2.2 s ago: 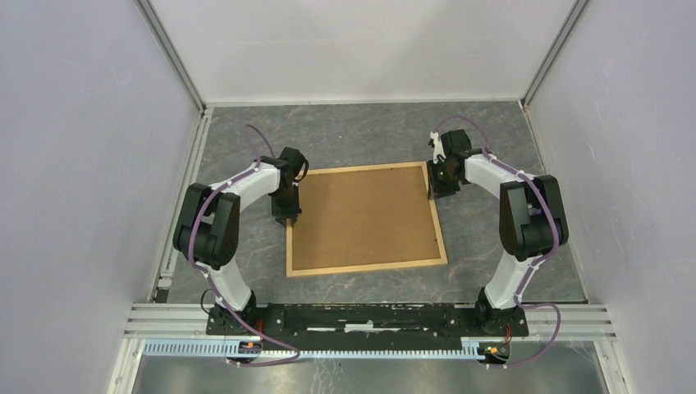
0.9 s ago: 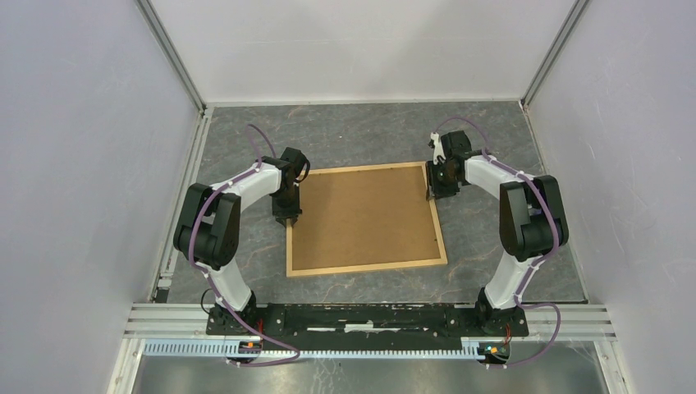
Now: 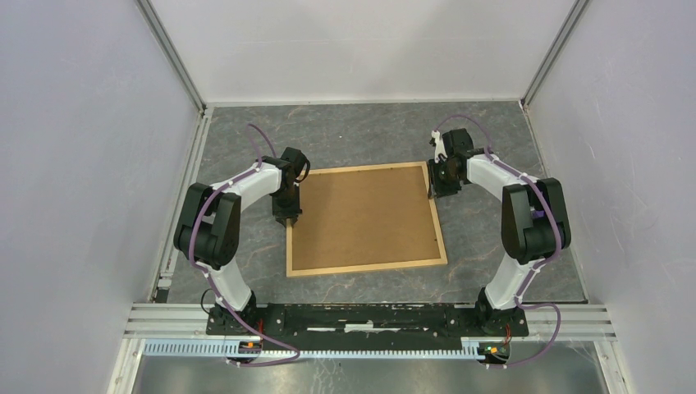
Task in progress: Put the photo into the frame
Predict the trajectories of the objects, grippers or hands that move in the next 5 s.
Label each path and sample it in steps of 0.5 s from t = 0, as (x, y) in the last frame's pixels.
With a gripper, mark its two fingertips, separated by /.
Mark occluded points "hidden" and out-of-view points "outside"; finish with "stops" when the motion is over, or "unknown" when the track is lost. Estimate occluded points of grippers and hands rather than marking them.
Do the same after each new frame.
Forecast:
robot's right gripper: (429, 196)/(436, 195) (430, 196)/(437, 196) (430, 196)/(436, 196) (427, 197)/(434, 196) (429, 196)/(436, 195) (430, 196)/(436, 196) (429, 197)/(435, 197) (429, 197)/(437, 196) (417, 184)/(442, 177) (430, 193)/(441, 191) (431, 195)/(437, 194)

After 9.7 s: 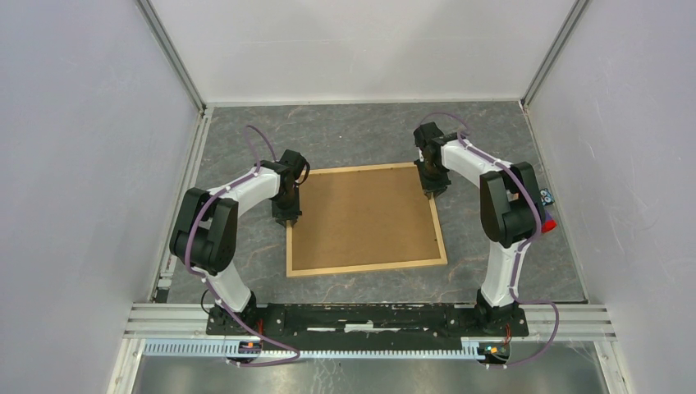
wooden picture frame with brown backing: (362, 218) (362, 218) (362, 218) (362, 218) (362, 218) (365, 216) (367, 213) (367, 212) (367, 212) (371, 208) (374, 203)
robot's left gripper: (289, 227)/(293, 227) (289, 227)/(293, 227) (289, 227)/(293, 227) (289, 227)/(293, 226) (282, 232)/(298, 228) (295, 237)/(301, 235) (303, 259)/(330, 249) (300, 185)/(328, 179) (317, 166)/(341, 167) (319, 178)/(335, 179) (320, 193)/(324, 193)
robot's right gripper: (430, 197)/(435, 196) (429, 199)/(435, 198) (423, 198)/(441, 195) (423, 191)/(437, 189) (425, 206)/(441, 204) (419, 200)/(435, 199) (402, 165)/(422, 164) (424, 191)/(451, 188) (425, 212)/(450, 207) (426, 213)/(452, 208) (432, 215)/(457, 212)

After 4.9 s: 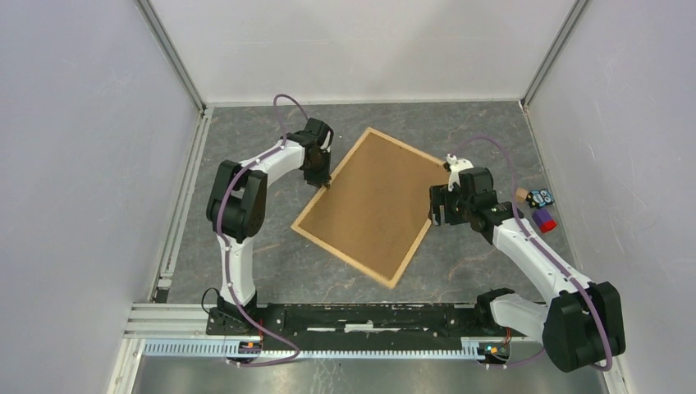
wooden picture frame with brown backing: (376, 202) (357, 204) (358, 207) (363, 213) (372, 223) stops
robot's left gripper: (322, 187)/(327, 187) (304, 225)/(308, 224) (304, 231)/(310, 230) (309, 237)/(314, 237) (315, 242)/(320, 242) stops
robot's right gripper: (430, 214)/(455, 211) (433, 209)/(461, 206) (419, 194)/(444, 190) (416, 186)/(438, 183) (423, 179)/(434, 179) (420, 180)/(431, 180) stops

